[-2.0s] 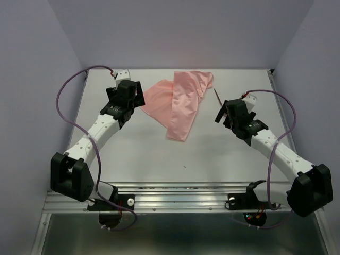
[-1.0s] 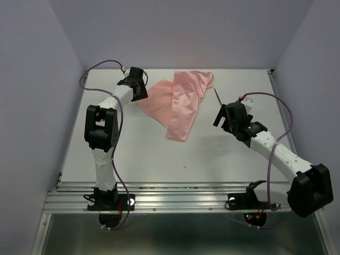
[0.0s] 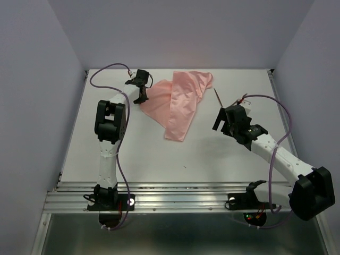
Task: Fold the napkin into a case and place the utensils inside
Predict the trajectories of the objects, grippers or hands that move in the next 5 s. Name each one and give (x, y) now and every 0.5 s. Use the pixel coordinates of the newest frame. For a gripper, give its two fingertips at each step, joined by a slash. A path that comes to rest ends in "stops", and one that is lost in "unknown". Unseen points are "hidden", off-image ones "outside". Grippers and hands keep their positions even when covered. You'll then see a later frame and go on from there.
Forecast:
pink cloth napkin: (176, 101) (172, 107) (172, 108) (171, 108) (170, 107) (162, 97) (156, 82) (156, 84) (161, 95) (163, 100) (164, 107)
robot's left gripper: (139, 103)/(139, 103) (137, 116)/(137, 116) (138, 118)/(138, 118) (138, 118)/(138, 118) (138, 118)/(138, 118) (126, 92)/(126, 92) (104, 33)/(104, 33) (88, 34)/(88, 34) (89, 50)/(89, 50) (87, 56)/(87, 56) (120, 73)/(120, 73)
robot's right gripper: (217, 124)/(233, 130) (172, 137)/(186, 132) (173, 146)/(180, 141) (176, 142)/(180, 140) (180, 139)/(180, 139) (202, 97)/(202, 97) (211, 62)/(211, 62) (227, 48)/(227, 48) (246, 63)/(246, 63) (240, 67)/(240, 67) (211, 80)/(211, 80)

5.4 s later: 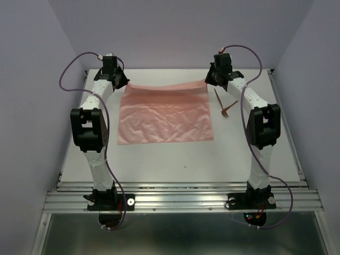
pink cloth napkin: (165, 114) (165, 116) (165, 119) (165, 123) (165, 123) stops
robot's left gripper: (126, 83)/(126, 83) (127, 90)/(127, 90) (123, 108)/(123, 108) (125, 122)/(125, 122) (125, 128)/(125, 128) (126, 132)/(126, 132) (126, 135)/(126, 135) (127, 137)/(127, 137) (128, 138)/(128, 138) (126, 141)/(132, 136) (116, 128)/(127, 120)
robot's right gripper: (207, 80)/(207, 80) (205, 91)/(205, 91) (208, 106)/(208, 106) (207, 118)/(207, 118) (208, 122)/(208, 122) (209, 127)/(209, 127) (209, 132)/(209, 132) (209, 136)/(209, 136) (210, 138)/(210, 138) (209, 137)/(211, 138) (208, 129)/(215, 132)

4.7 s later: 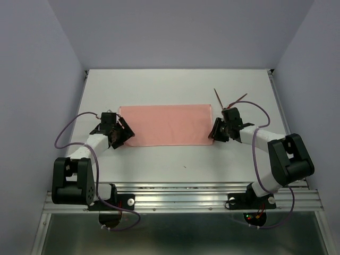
robot's left gripper: (123, 143)/(134, 135) (116, 122)/(123, 116) (124, 137)/(124, 137) (123, 139)/(123, 139) (121, 141)/(121, 141) (124, 118)/(124, 118) (159, 107)/(159, 107) (161, 108)/(161, 108) (158, 109)/(158, 109) (157, 109)/(157, 109) (155, 109)/(155, 109)
robot's right gripper: (208, 137)/(212, 138) (209, 123)/(215, 125) (206, 130)/(208, 130) (207, 133)/(208, 134) (212, 136)/(213, 137) (208, 119)/(209, 120) (173, 106)/(173, 106) (167, 108)/(168, 108) (174, 110)/(174, 110) (198, 107)/(198, 107) (206, 106)/(207, 107)

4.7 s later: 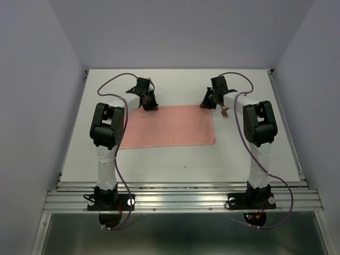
robot's left gripper: (157, 109)/(157, 109) (151, 109)/(151, 109) (134, 109)/(134, 109) (122, 110)/(122, 110) (121, 112)/(121, 112) (111, 124)/(123, 119) (115, 130)/(124, 126) (118, 128)/(124, 126) (120, 128)/(129, 125) (123, 128)/(127, 126) (126, 126)/(126, 126)
robot's right gripper: (202, 106)/(202, 106) (209, 106)/(209, 106) (209, 106)/(209, 106) (209, 106)/(209, 106) (209, 107)/(209, 107) (213, 103)/(218, 106) (215, 107)/(221, 109) (216, 110)/(222, 113) (215, 124)/(222, 127) (211, 125)/(217, 127) (209, 124)/(215, 126)

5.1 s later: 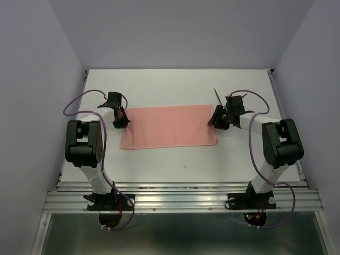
pink cloth napkin: (169, 126) (171, 127) (173, 127) (176, 127) (182, 127) (185, 127) (186, 128) stops
robot's left gripper: (126, 127)/(126, 127) (131, 116)/(131, 116) (139, 114)/(139, 114) (145, 110)/(145, 110) (177, 116)/(177, 116) (193, 115)/(193, 115) (196, 117)/(196, 117) (196, 117)/(196, 117) (198, 118)/(198, 118) (203, 120)/(203, 120) (207, 119)/(207, 119)
robot's right gripper: (209, 124)/(214, 126) (206, 126)/(209, 128) (209, 126)/(214, 128) (212, 128)/(213, 128) (210, 128)/(210, 128) (206, 129)/(206, 129) (210, 130)/(211, 131) (211, 127)/(213, 128) (210, 128)/(210, 128) stops

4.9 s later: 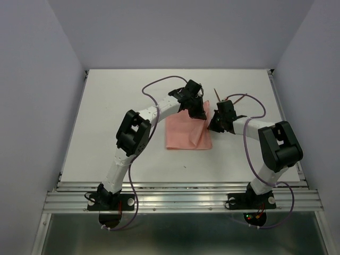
robot's left gripper: (206, 119)/(206, 119) (208, 120)/(208, 120) (210, 120)/(210, 120) (208, 122)/(212, 121) (204, 120)/(210, 118) (174, 125)/(179, 123) (174, 130)/(178, 128) (173, 129)/(177, 127) (168, 126)/(173, 125) (167, 138)/(167, 138) (167, 145)/(167, 145)
robot's right gripper: (209, 128)/(209, 128) (209, 128)/(209, 128) (209, 128)/(209, 128) (212, 130)/(213, 130) (220, 126)/(222, 127) (199, 124)/(201, 125) (191, 135)/(194, 135) (209, 145)/(212, 145) (211, 141)/(213, 142) (207, 144)/(207, 144) (210, 146)/(210, 146)

